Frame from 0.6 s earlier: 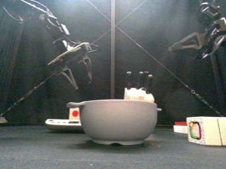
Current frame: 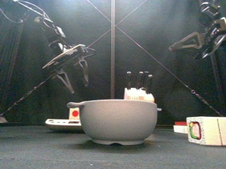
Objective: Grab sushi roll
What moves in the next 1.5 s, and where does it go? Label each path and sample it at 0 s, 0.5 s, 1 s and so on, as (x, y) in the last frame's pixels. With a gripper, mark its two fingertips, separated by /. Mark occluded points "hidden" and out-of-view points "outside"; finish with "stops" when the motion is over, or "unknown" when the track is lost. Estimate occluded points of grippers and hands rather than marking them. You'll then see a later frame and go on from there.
left gripper: (73, 93)/(87, 86) (70, 106)/(84, 101) (70, 115)/(86, 110) (71, 118)/(87, 114)

